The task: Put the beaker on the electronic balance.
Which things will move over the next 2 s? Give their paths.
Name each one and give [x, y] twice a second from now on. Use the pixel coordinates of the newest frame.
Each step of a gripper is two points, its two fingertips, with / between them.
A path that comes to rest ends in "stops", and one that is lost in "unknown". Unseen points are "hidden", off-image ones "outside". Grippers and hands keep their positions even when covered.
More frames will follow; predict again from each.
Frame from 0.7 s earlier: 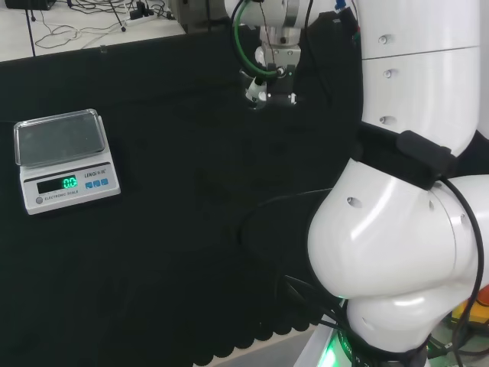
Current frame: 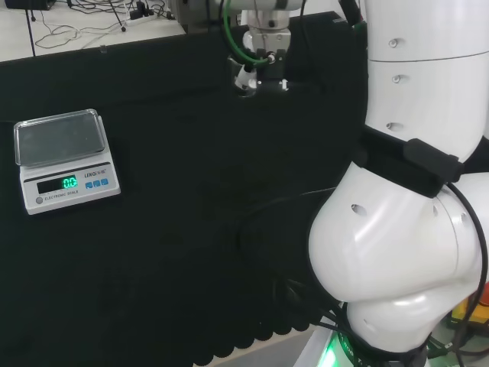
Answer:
clear glass beaker: [244, 78] [184, 81] [142, 101] [99, 121] [65, 138]
robot gripper: [241, 86]/[244, 67] [183, 91]/[183, 70] [142, 111]/[139, 89] [101, 131]/[94, 108] [68, 147]/[58, 123]

